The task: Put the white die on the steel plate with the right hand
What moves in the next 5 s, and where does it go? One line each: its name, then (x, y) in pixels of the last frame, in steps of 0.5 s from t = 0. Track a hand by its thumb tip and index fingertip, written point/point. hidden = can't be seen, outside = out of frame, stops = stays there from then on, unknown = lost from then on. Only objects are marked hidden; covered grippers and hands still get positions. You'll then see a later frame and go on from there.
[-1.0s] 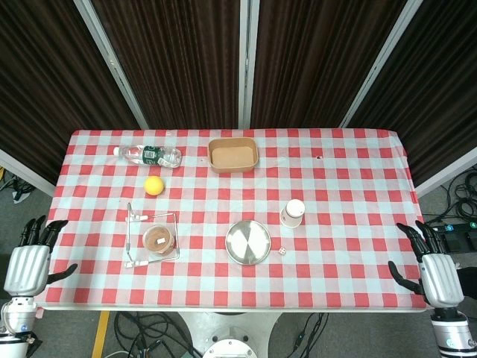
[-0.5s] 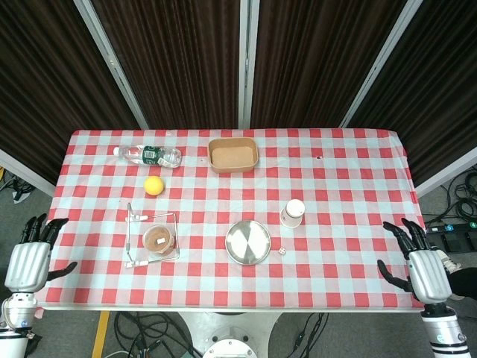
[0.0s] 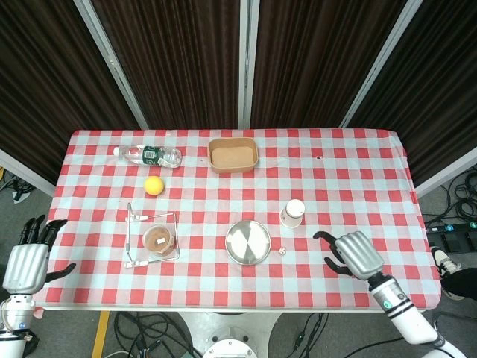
white die: (282, 251) (282, 251) (282, 251) (277, 248) (251, 241) (248, 243) (248, 243) (248, 243) (248, 243) hidden hidden
white paper cup: (292, 213) (292, 213) (292, 213) (292, 213) (292, 213) (292, 213) (292, 213) (291, 213) (283, 215) (253, 235) (247, 237)
right robot hand: (325, 258)/(313, 237) (298, 255)/(289, 243) (286, 253)/(278, 245) (279, 251)/(274, 245) (253, 244)/(248, 237) (259, 235)/(239, 204) (306, 225)/(304, 181) (298, 224)/(296, 190) (288, 221)/(282, 200) (259, 241)/(249, 222) (253, 243)/(242, 224)

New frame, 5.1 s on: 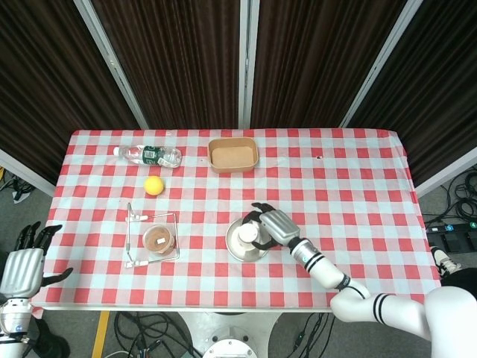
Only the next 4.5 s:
white paper cup: (247, 236) (249, 236) (250, 236) (252, 234) (251, 234) (248, 239) (248, 239) (254, 232) (284, 209) (285, 210)
right robot hand: (253, 242)/(242, 223) (255, 241)/(244, 222) (256, 242)/(245, 223) (258, 239)/(247, 220) (257, 239)/(246, 220) (254, 245)/(243, 227) (254, 245)/(242, 227) (260, 238)/(249, 219) (296, 215)/(291, 190) (324, 212)/(323, 174)

